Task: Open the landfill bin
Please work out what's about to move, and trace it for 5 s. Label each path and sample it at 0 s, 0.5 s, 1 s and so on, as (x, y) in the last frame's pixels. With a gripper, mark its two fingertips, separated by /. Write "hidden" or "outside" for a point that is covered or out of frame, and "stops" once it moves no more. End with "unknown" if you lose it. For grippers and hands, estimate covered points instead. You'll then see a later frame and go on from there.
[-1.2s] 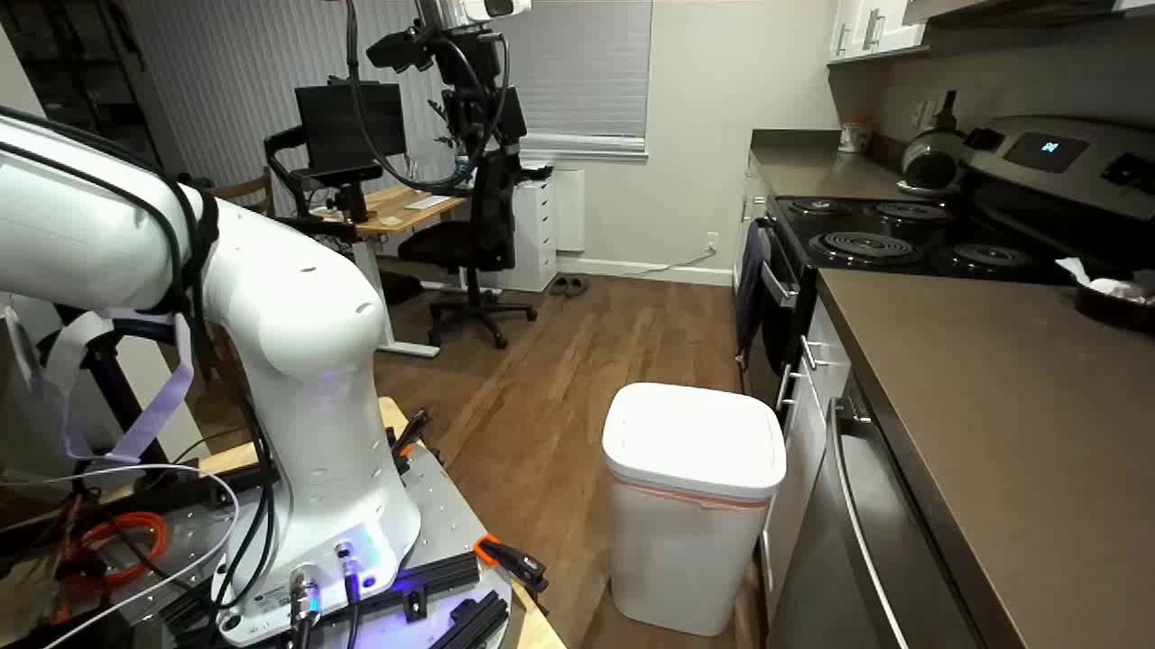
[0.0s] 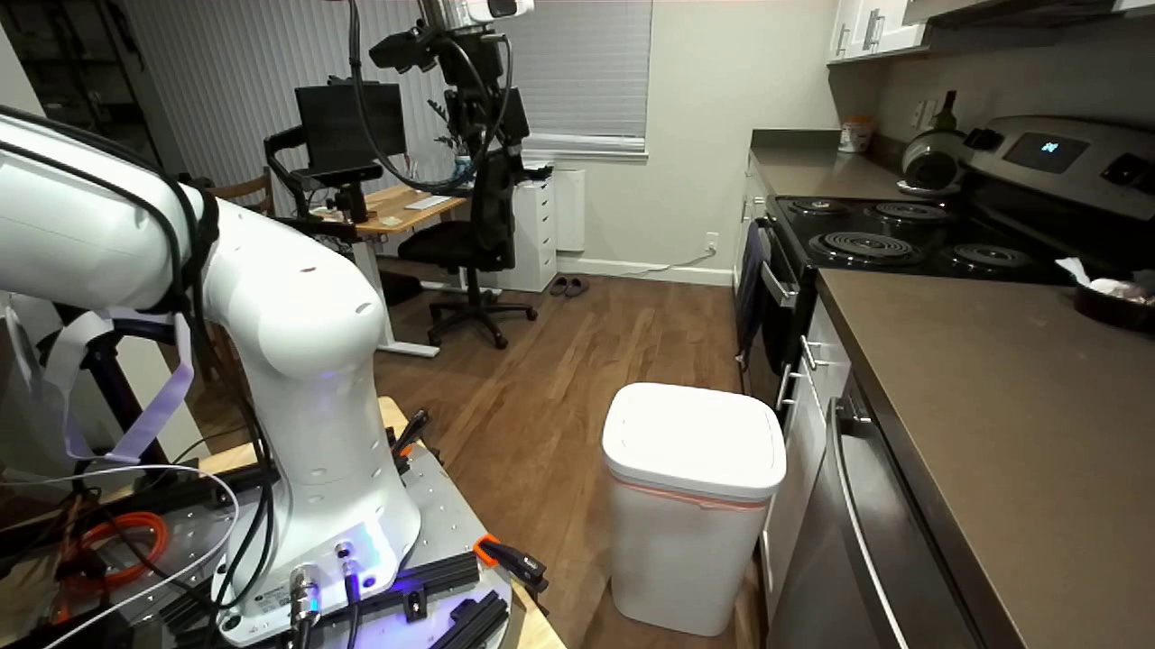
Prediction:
gripper: (516, 174)/(484, 168) (560, 194)/(520, 187) (611, 234)/(565, 225) (653, 260)/(605, 252) (670, 293)/(625, 283) (671, 333)/(633, 320) (659, 362)/(643, 355) (644, 382)/(641, 381) (629, 396)/(628, 395) (626, 409)/(624, 408) (625, 411)/(624, 411)

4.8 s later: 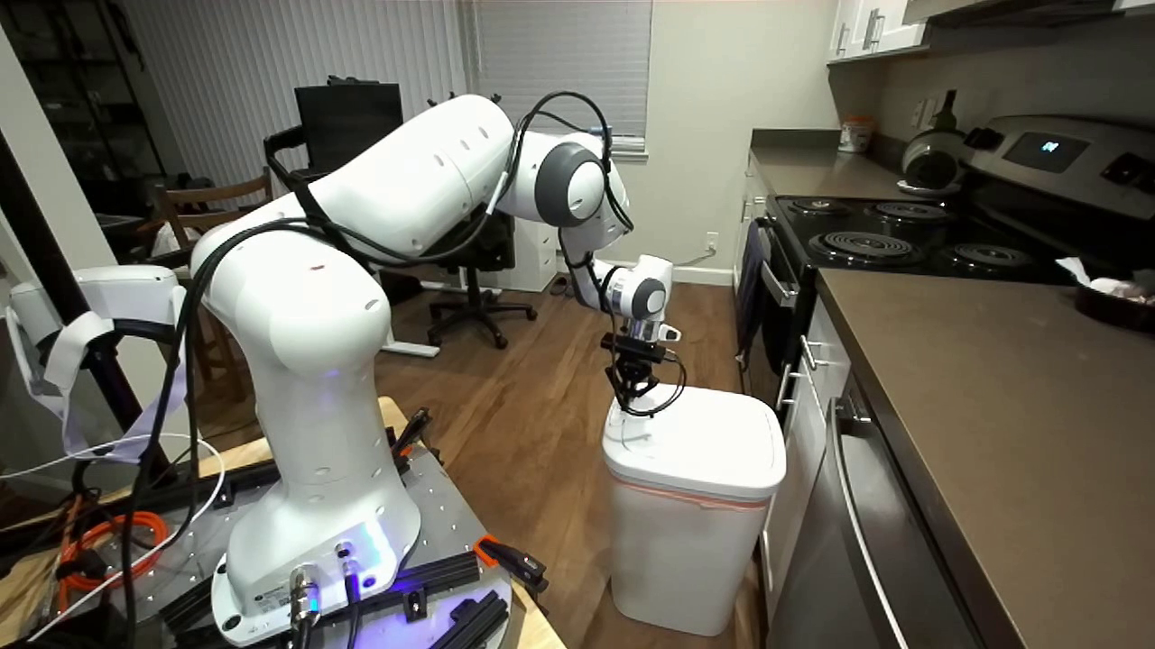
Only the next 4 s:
white trash bin lid: (698, 431) (698, 430) (697, 424) (697, 422) (747, 395) (766, 393) stops
gripper: (626, 411)/(625, 411) (621, 411)/(620, 410) (617, 412)/(616, 412) (621, 407)/(620, 407) (616, 368)/(614, 368) (593, 307)/(581, 309) (598, 274)/(566, 280) (615, 269)/(572, 274) (622, 277)/(576, 279)

